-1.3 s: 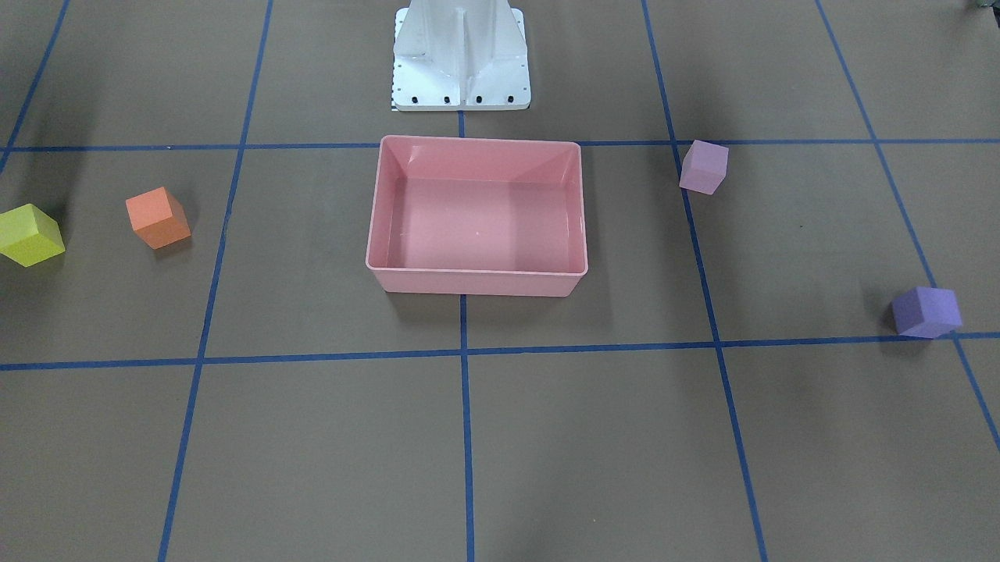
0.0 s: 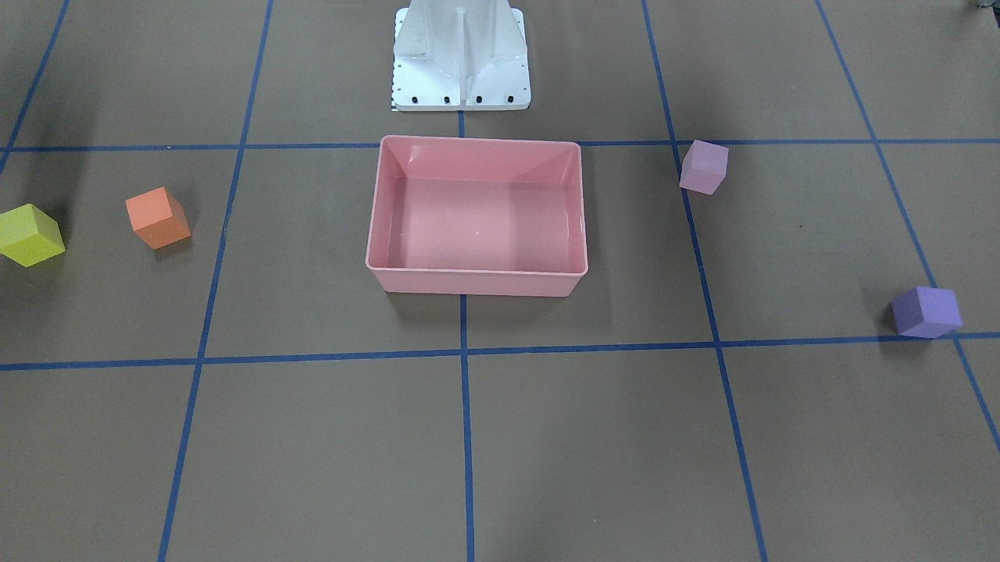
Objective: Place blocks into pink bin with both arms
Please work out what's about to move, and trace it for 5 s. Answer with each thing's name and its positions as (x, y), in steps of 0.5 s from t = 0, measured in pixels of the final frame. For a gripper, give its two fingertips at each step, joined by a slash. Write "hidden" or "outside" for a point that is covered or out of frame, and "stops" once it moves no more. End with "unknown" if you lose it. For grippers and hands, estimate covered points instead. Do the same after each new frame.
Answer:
purple block: (927, 312) (927, 312) (927, 312) (927, 312) (927, 312) (916, 310) (873, 302) (831, 294) (777, 284) (669, 264) (561, 244)
robot's left gripper: outside outside outside outside/(961, 272) (970, 317)/(915, 309) (948, 318)/(895, 309) (937, 321)/(898, 314) (912, 319)/(875, 311) (780, 287)/(741, 281) (577, 240)/(539, 237) (519, 212)/(473, 208)

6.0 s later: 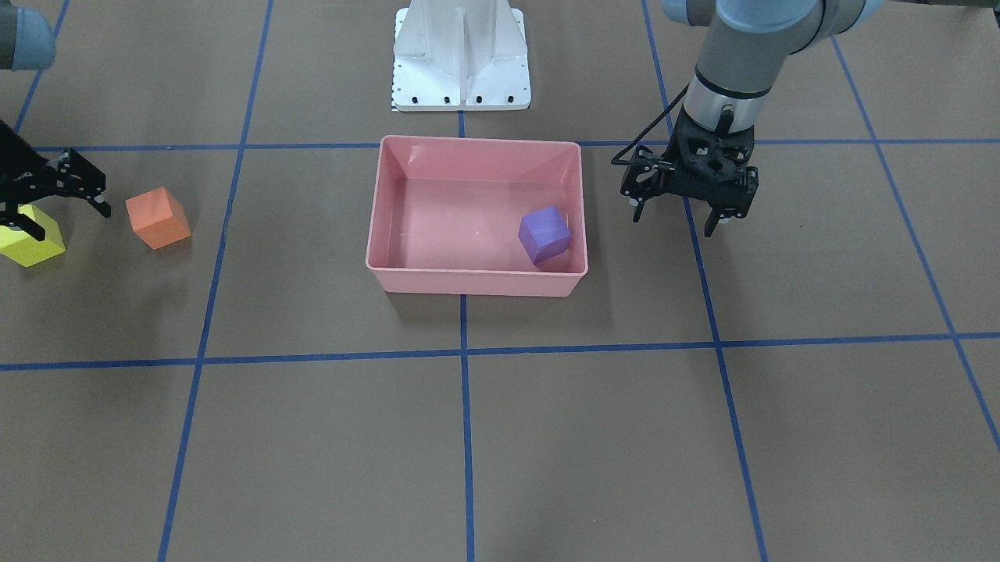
orange block: (158, 217) (158, 217) (158, 218) (158, 220) (200, 215) (265, 206) (322, 204) (370, 211) (417, 218) stops
robot's left gripper: (704, 232)/(639, 218) (705, 233)/(640, 219) (704, 233)/(639, 218) (704, 233)/(639, 219) (710, 234)/(644, 219) (787, 243)/(721, 222) (841, 233)/(780, 211) (839, 225)/(780, 204) (809, 211)/(754, 192) (770, 201)/(718, 185) (754, 186)/(704, 173)
robot's right gripper: (105, 216)/(43, 237) (173, 205)/(116, 225) (180, 203)/(124, 221) (181, 211)/(129, 227) (196, 214)/(160, 225) (266, 215)/(227, 222) (382, 189)/(343, 189) (453, 185)/(410, 180) (438, 182)/(374, 176) (342, 216)/(270, 214) (223, 236)/(143, 242)

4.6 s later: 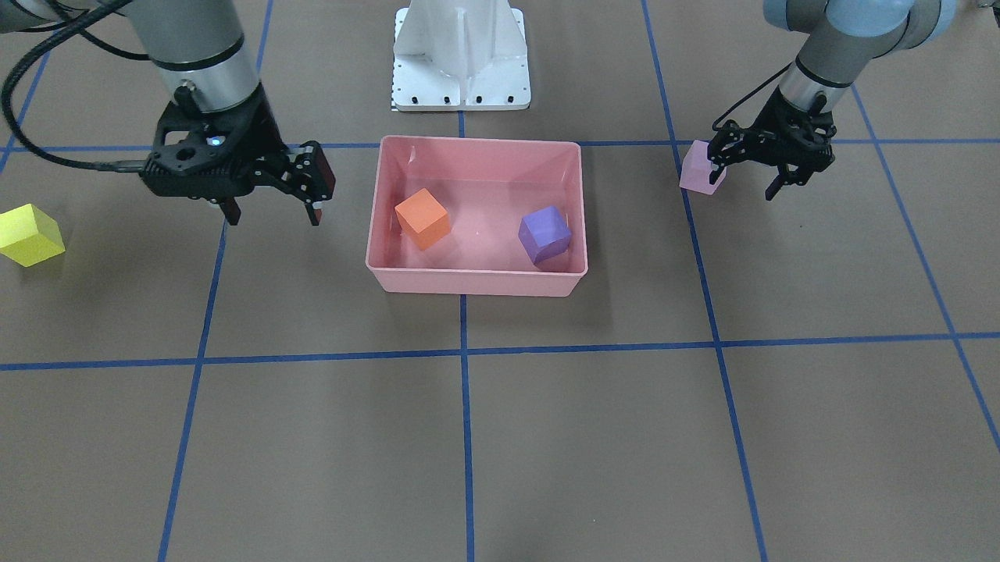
light pink block: (703, 167) (703, 167) (703, 167) (692, 163) (682, 158) (635, 153) (560, 162) (493, 192) (474, 199) stops
robot's left gripper: (765, 197)/(713, 182) (746, 183)/(697, 170) (732, 174)/(684, 161) (721, 171)/(674, 160) (700, 170)/(669, 162) (659, 161)/(626, 153) (564, 163)/(528, 156) (530, 163)/(474, 152) (531, 156)/(471, 143) stops
robot's right gripper: (314, 222)/(240, 222) (204, 238)/(123, 245) (180, 241)/(98, 248) (165, 245)/(85, 254) (91, 241)/(8, 256) outside outside outside outside (28, 212)/outside (46, 223)/outside

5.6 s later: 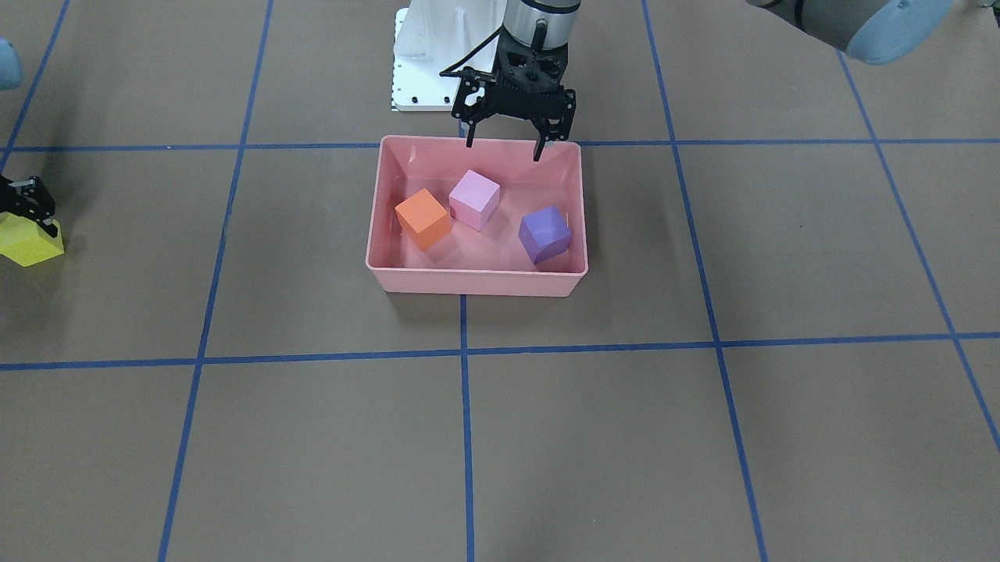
yellow block: (30, 234) (102, 234) (175, 234) (250, 235) (333, 236) (416, 238) (465, 238) stops
robot's left gripper: (535, 158)/(475, 145) (644, 192)/(582, 175) (817, 215)/(750, 192) (993, 211)/(920, 182) outside outside outside outside outside outside outside
robot's right gripper: (55, 236)/(14, 248) (79, 248)/(41, 259) (144, 248)/(102, 256) (293, 229)/(250, 231) (440, 191)/(400, 184) (486, 191)/(446, 180) (496, 190)/(435, 175) (446, 214)/(377, 202) (259, 249)/(177, 248) (22, 267)/outside outside

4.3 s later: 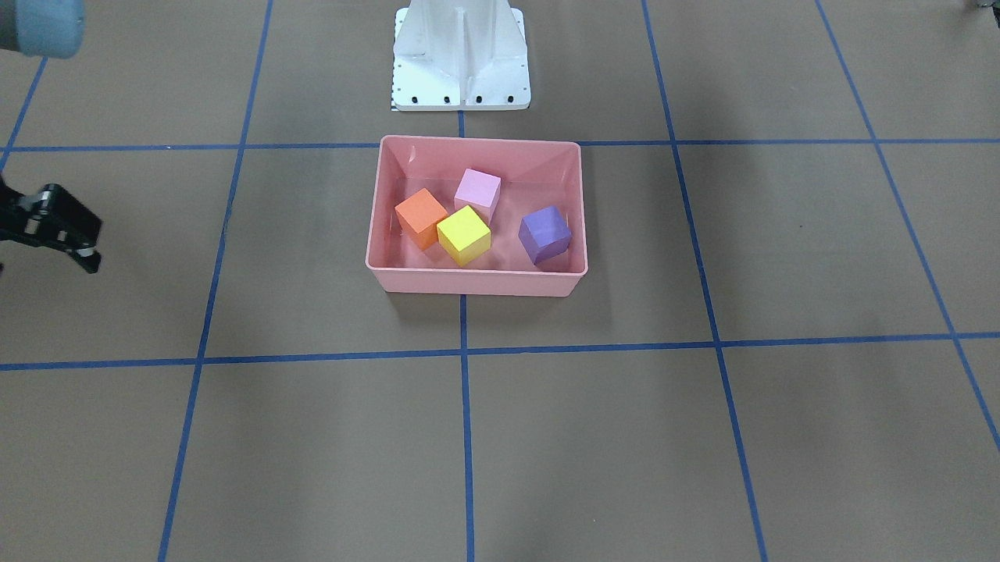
robot's right gripper: (96, 266)/(5, 275) outside outside outside outside outside outside outside stops

